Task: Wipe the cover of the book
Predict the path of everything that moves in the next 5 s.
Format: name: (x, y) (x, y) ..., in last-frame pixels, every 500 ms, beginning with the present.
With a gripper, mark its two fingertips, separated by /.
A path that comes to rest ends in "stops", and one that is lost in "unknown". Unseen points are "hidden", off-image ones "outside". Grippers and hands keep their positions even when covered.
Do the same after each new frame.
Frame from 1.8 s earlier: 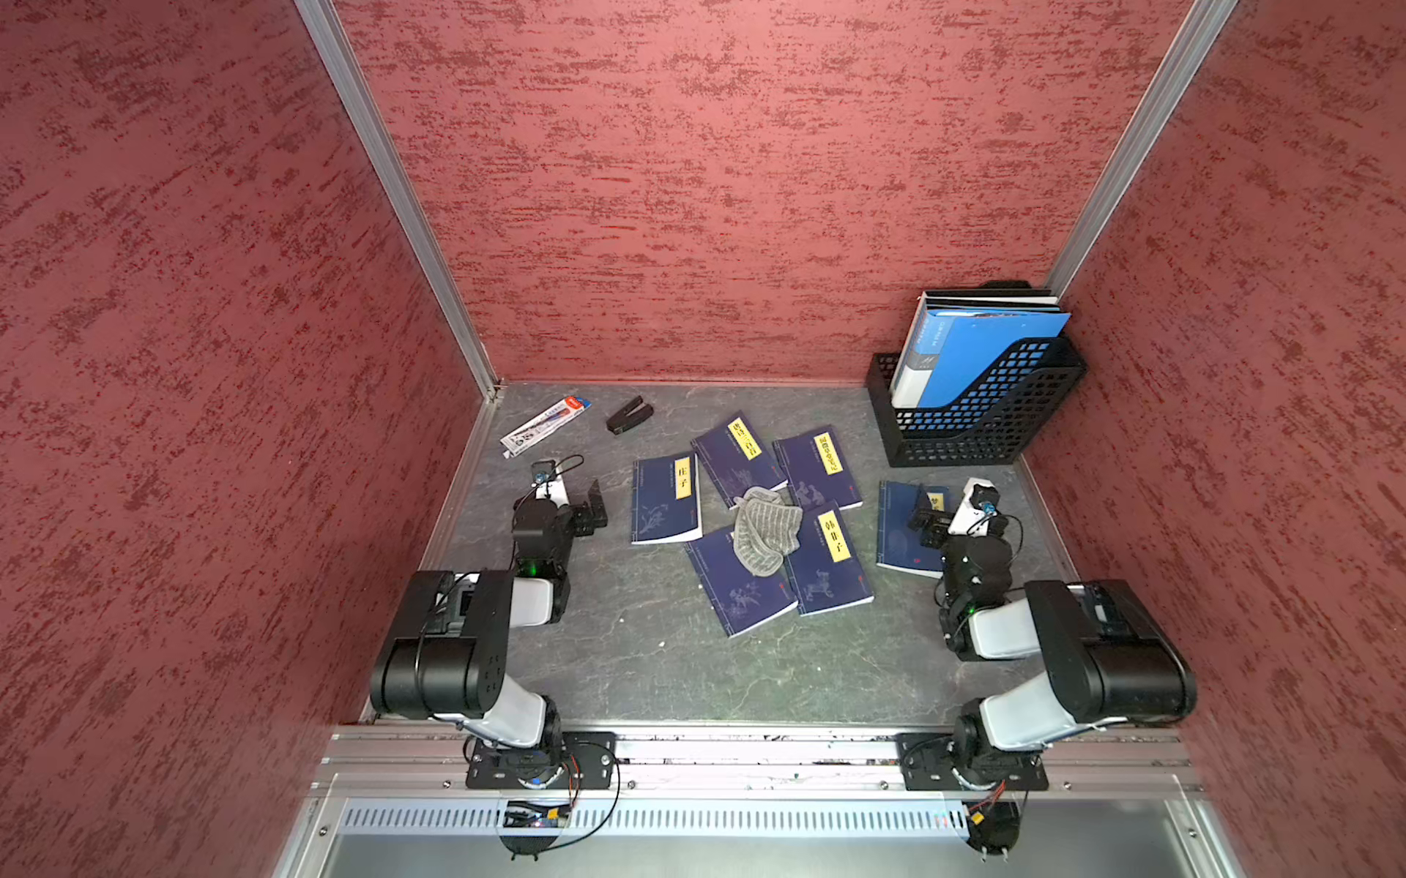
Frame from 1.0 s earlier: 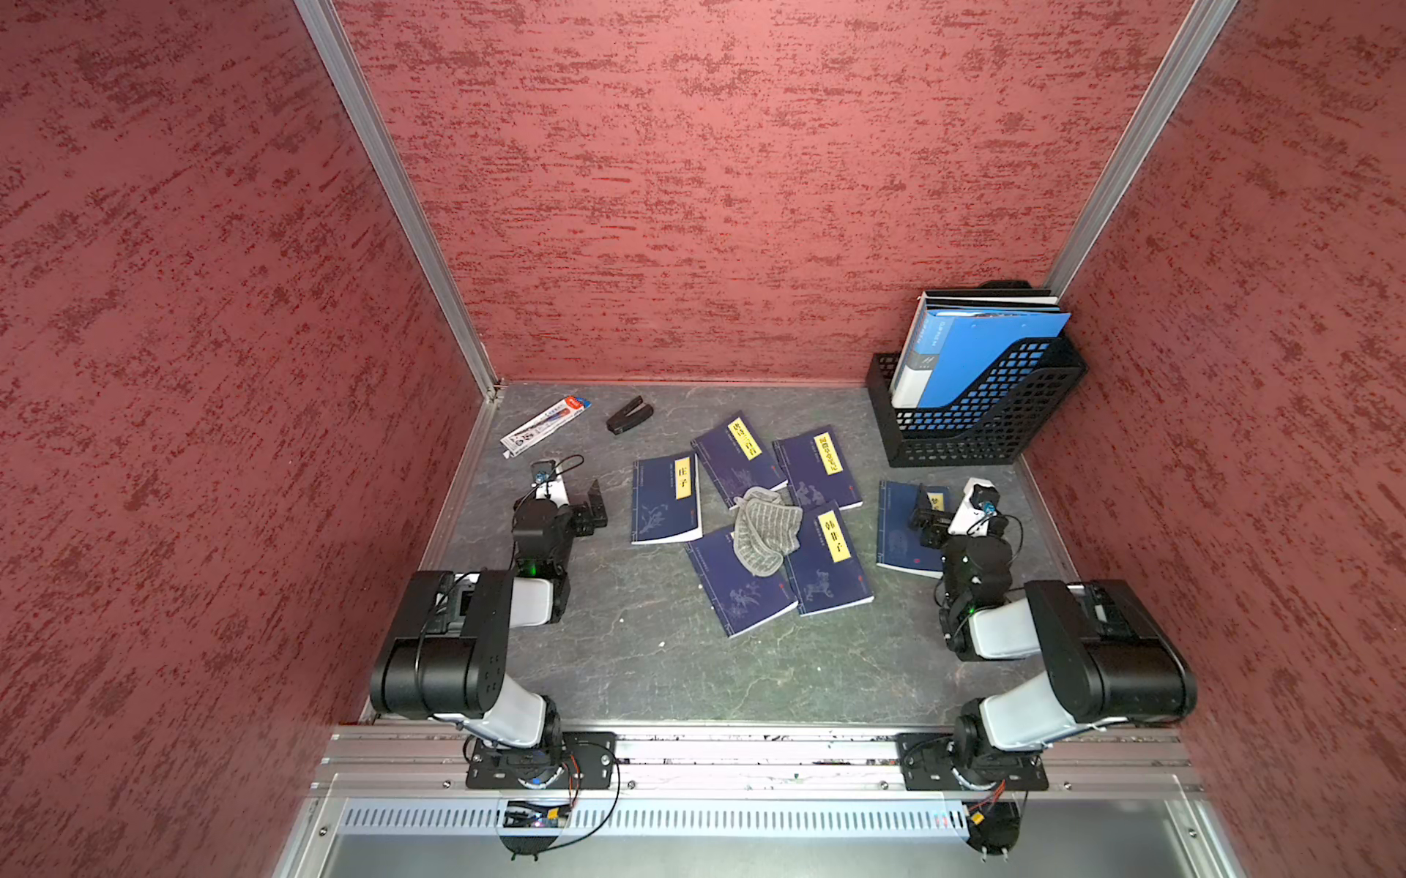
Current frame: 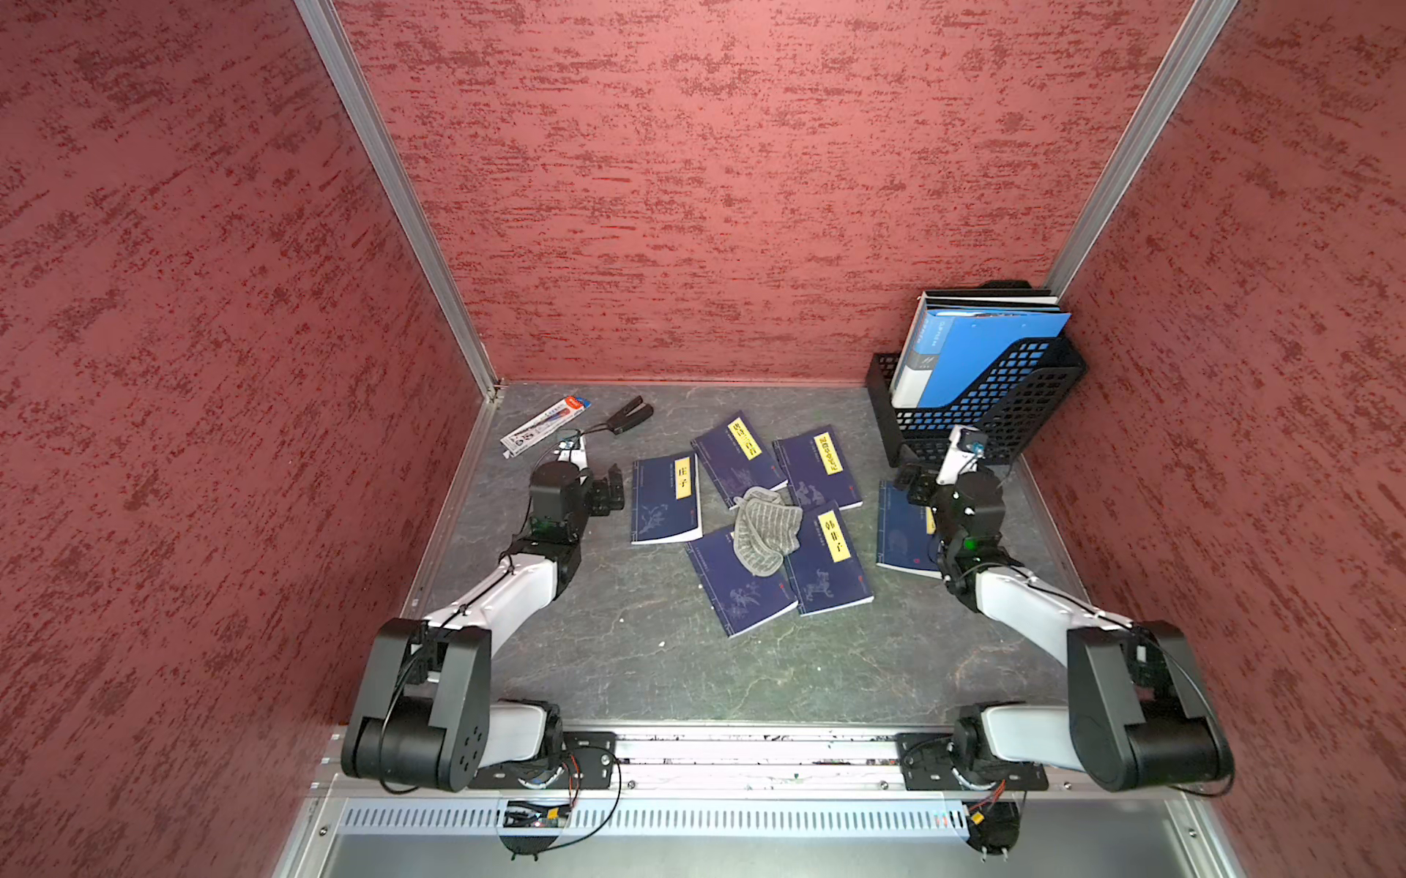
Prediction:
grey striped cloth: (764, 529) (764, 529) (764, 529) (760, 531) (760, 531) (760, 530) (746, 524) (738, 533) (742, 554) stops
robot's left gripper: (560, 468)/(614, 467) (593, 487)/(646, 491) (608, 503)/(660, 507) (611, 510)/(663, 515) (610, 508)/(662, 513) (611, 512)/(663, 517) stops
robot's right gripper: (906, 447)/(959, 455) (805, 473)/(854, 462) (762, 526)/(805, 507) (751, 532)/(792, 511) (748, 532)/(780, 515) (761, 524)/(766, 522) (755, 498)/(758, 496) (742, 535)/(744, 534) (756, 579)/(758, 579) (760, 589)/(761, 588) (740, 547)/(742, 546)

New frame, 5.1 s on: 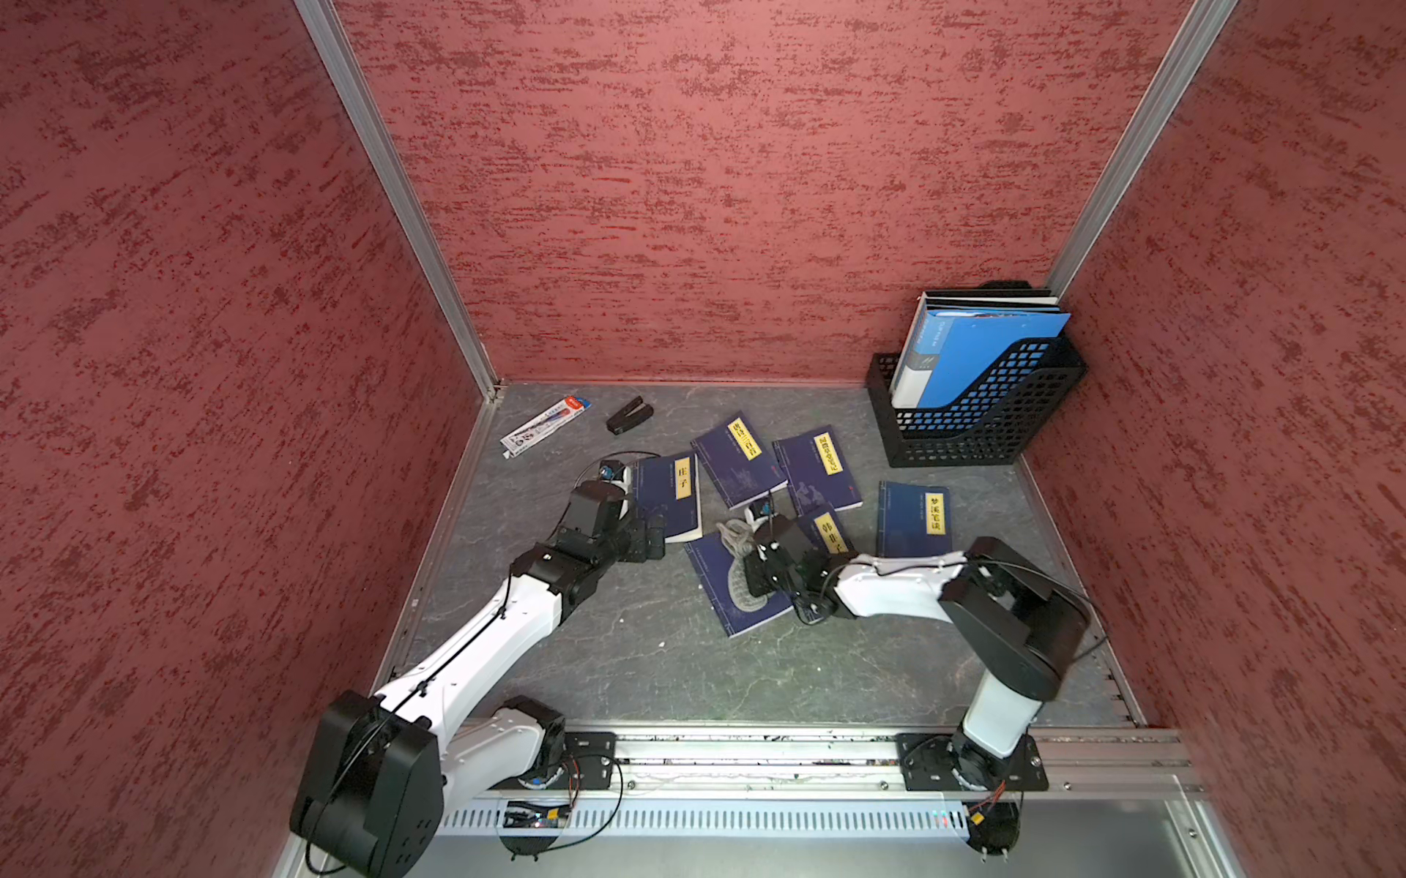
grey striped cloth: (745, 564) (771, 599) (768, 579) (783, 601) (758, 569) (743, 564) (741, 587) (733, 586) (722, 579) (705, 578) (720, 587)
robot's right gripper: (752, 559)/(754, 558) (774, 591)/(776, 591) (755, 540)/(756, 540) (789, 601)/(791, 600) (750, 555)/(751, 554) (748, 550)/(750, 550) (761, 608)/(763, 608) (723, 556)/(725, 556) (742, 598)/(745, 597) (702, 559)/(703, 558) (724, 580)/(726, 579)

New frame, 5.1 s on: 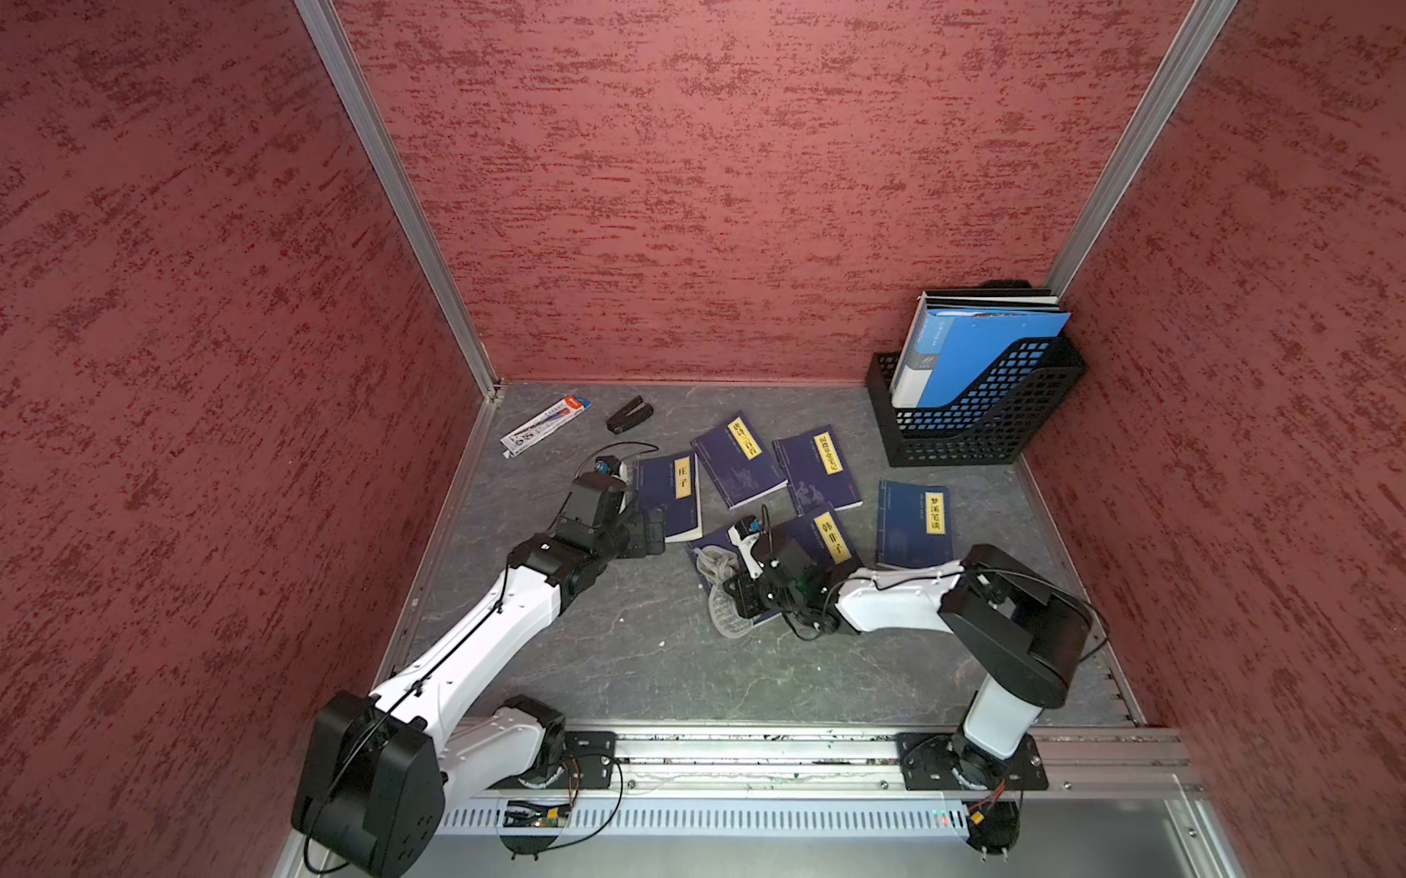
grey striped cloth: (727, 593) (730, 609) (728, 611) (737, 612) (724, 597) (708, 561) (733, 564) (728, 592) (703, 577) (717, 631) (719, 599)
robot's right gripper: (729, 587)/(731, 587) (743, 618)/(745, 617) (713, 571)/(715, 570) (738, 591)/(740, 590) (727, 590)/(729, 589) (711, 549)/(713, 548) (740, 551)/(742, 550) (737, 600)/(740, 599) (706, 566)/(708, 565) (725, 631)/(728, 630) (727, 587)/(729, 587)

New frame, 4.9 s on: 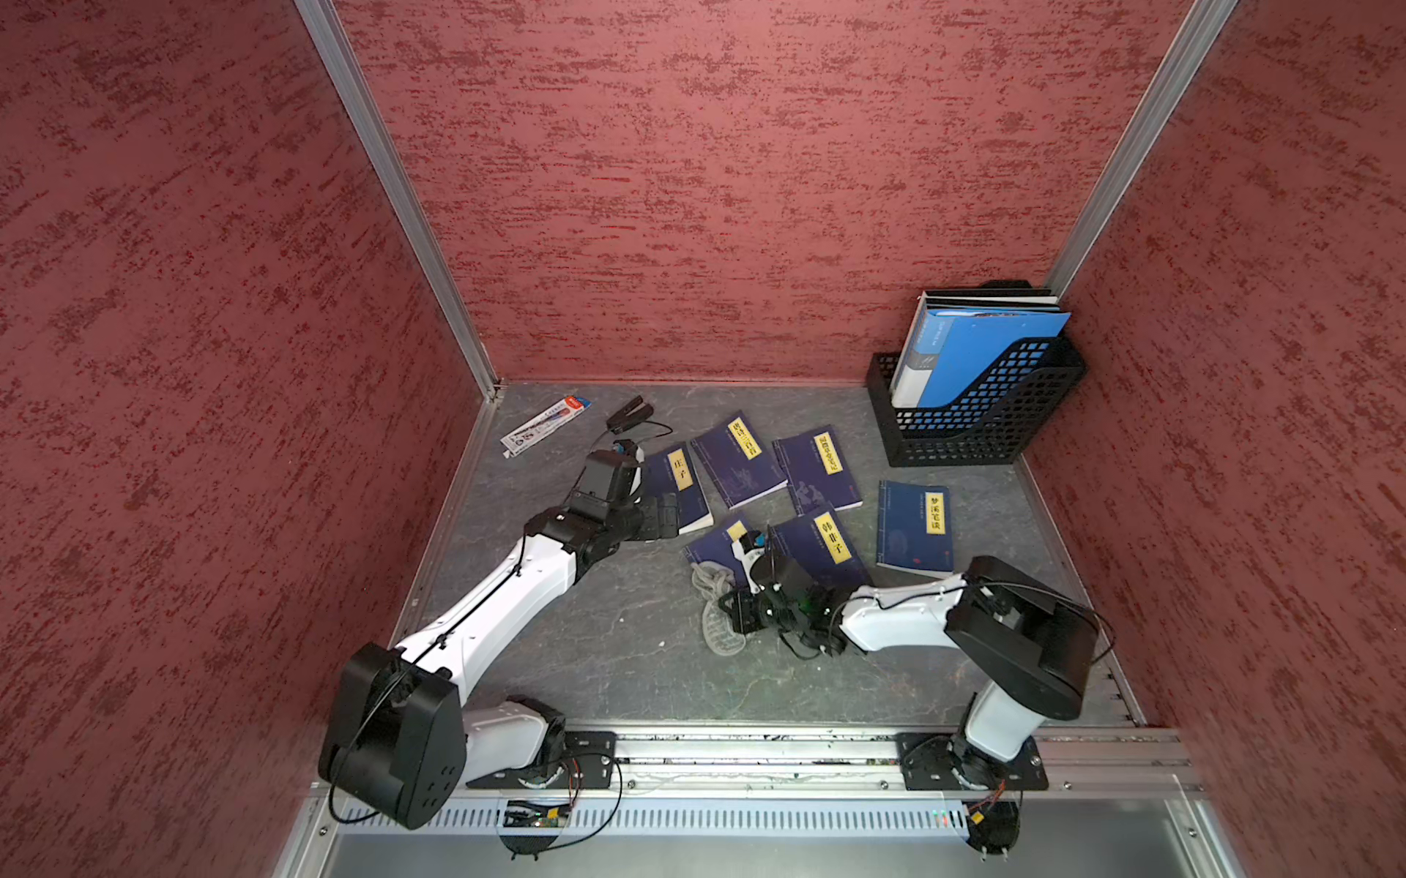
grey striped cloth: (721, 608) (721, 564) (761, 589) (740, 560) (758, 583) (747, 573) (734, 569) (745, 634) (741, 597) (756, 580) (811, 570)
dark blue book with yellow label: (736, 571) (741, 579) (736, 578) (738, 579) (737, 577) (738, 577) (738, 579) (734, 571) (736, 541) (736, 529) (739, 529)
robot's left gripper: (626, 511)/(678, 509) (625, 509)/(677, 508) (626, 512)/(678, 511) (627, 509)/(678, 508) (627, 511)/(678, 509) (630, 513)/(680, 512) (630, 514)/(681, 512) (631, 514)/(681, 512) (629, 524)/(680, 522) (629, 526)/(680, 523) (649, 540)/(699, 537)
robot's right gripper: (727, 600)/(729, 600) (721, 547)/(723, 546) (778, 596)/(781, 596) (739, 542)/(742, 542) (777, 595)/(780, 594) (754, 569)/(757, 568) (738, 565)/(740, 564) (750, 628)/(753, 626) (746, 581)/(750, 581) (757, 561)/(762, 560) (833, 551)/(861, 551)

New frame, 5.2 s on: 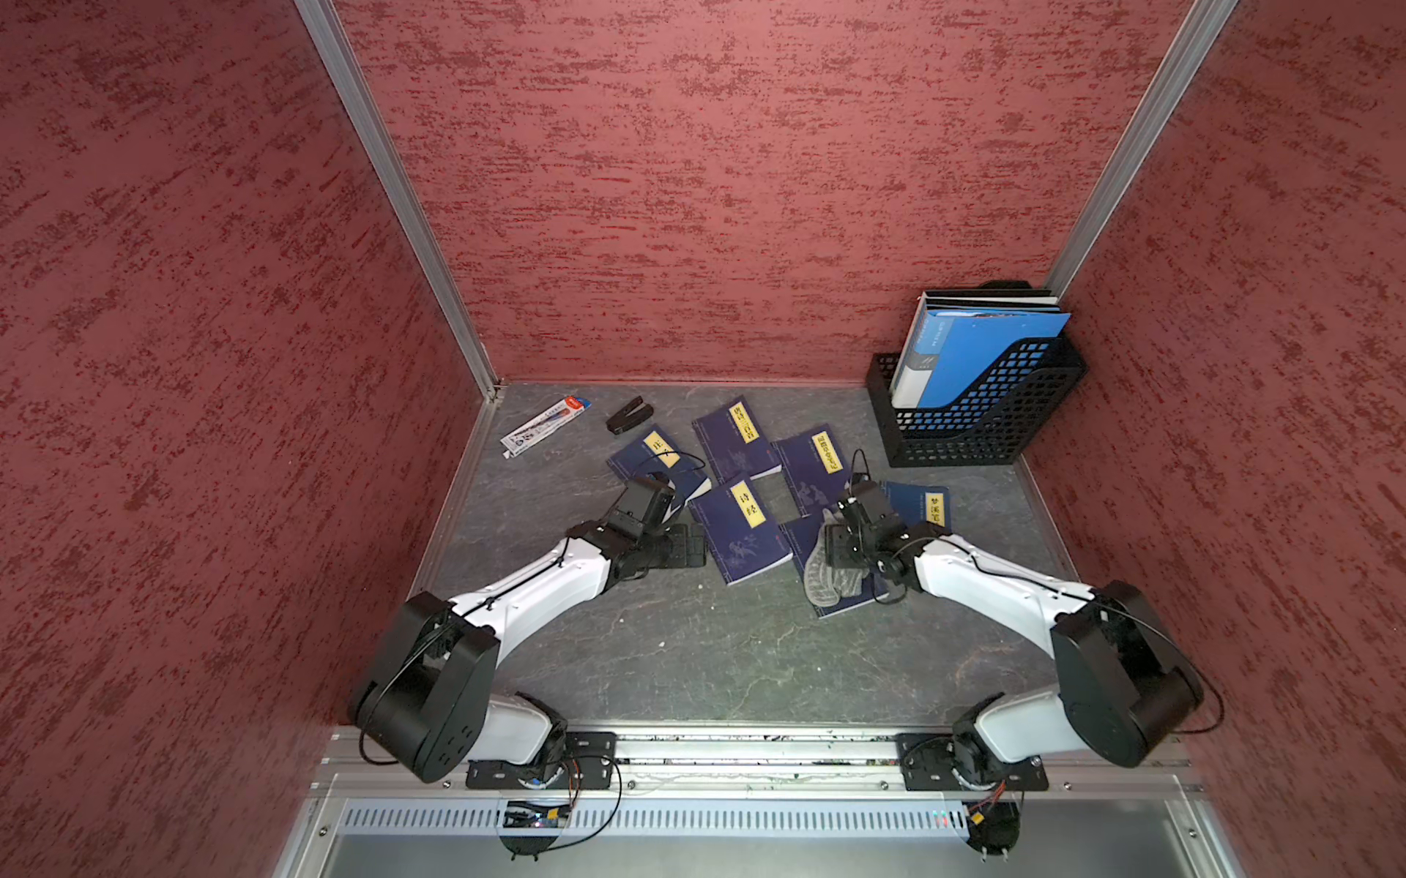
dark blue book with yellow label: (740, 529) (740, 529) (740, 529) (740, 529) (740, 533) (733, 541) (694, 548) (648, 554) (604, 554) (579, 531) (581, 529)
robot's left gripper: (657, 546)/(706, 544) (667, 545)/(716, 541) (676, 551)/(721, 543) (687, 554)/(726, 545) (701, 546)/(733, 535) (700, 543)/(720, 533) (701, 552)/(704, 551) (635, 556)/(638, 555) (576, 547)/(579, 545) (550, 516)/(552, 514) (552, 523)/(555, 522)
robot's right gripper: (831, 540)/(865, 539) (795, 510)/(827, 503) (756, 526)/(780, 516) (758, 522)/(778, 514) (751, 525)/(766, 519) (751, 541)/(763, 536) (743, 548)/(755, 543) (731, 563)/(749, 555) stops

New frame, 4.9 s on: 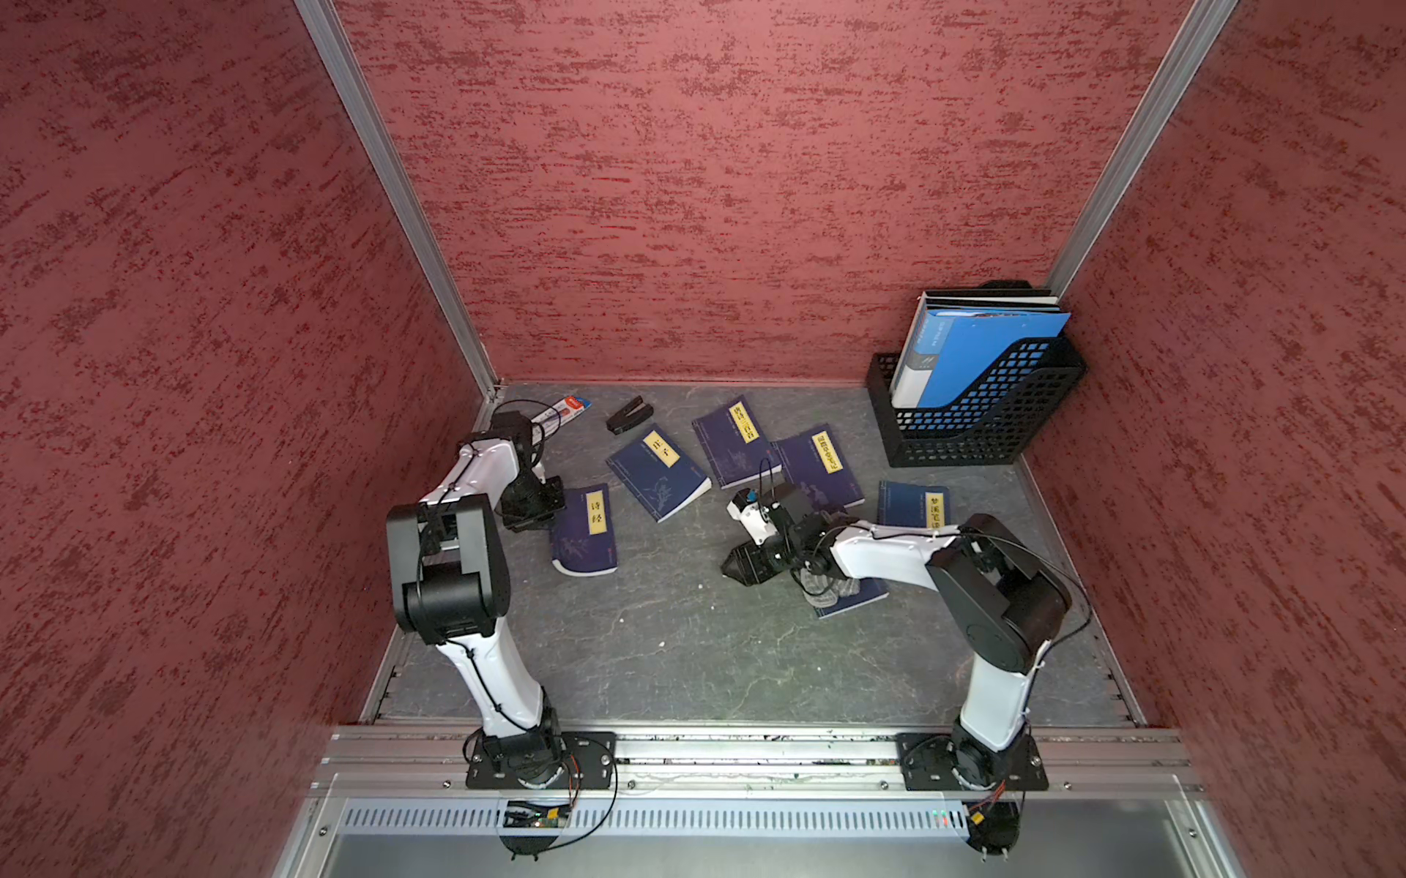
grey striped cloth: (830, 569) (830, 569) (830, 569) (830, 569) (827, 561) (818, 558) (793, 565) (789, 559) stops
dark blue book with yellow label: (835, 562) (835, 562) (835, 562) (835, 562) (833, 561) (819, 559) (789, 565) stops
robot's left gripper: (552, 526)/(555, 525) (545, 529)/(553, 527) (524, 536)/(553, 530) (565, 500)/(602, 491) (664, 520)/(705, 517) (697, 535)/(739, 535) (692, 538)/(733, 537) (678, 538)/(719, 536) (669, 541)/(710, 539) stops
robot's right gripper: (725, 567)/(745, 556) (724, 567)/(746, 556) (728, 565)/(750, 553) (782, 521)/(816, 511) (841, 561)/(879, 560) (827, 561)/(855, 562) (798, 574)/(829, 573) (802, 540)/(836, 535) (787, 566)/(820, 555) (784, 574)/(811, 563) (791, 562)/(796, 561)

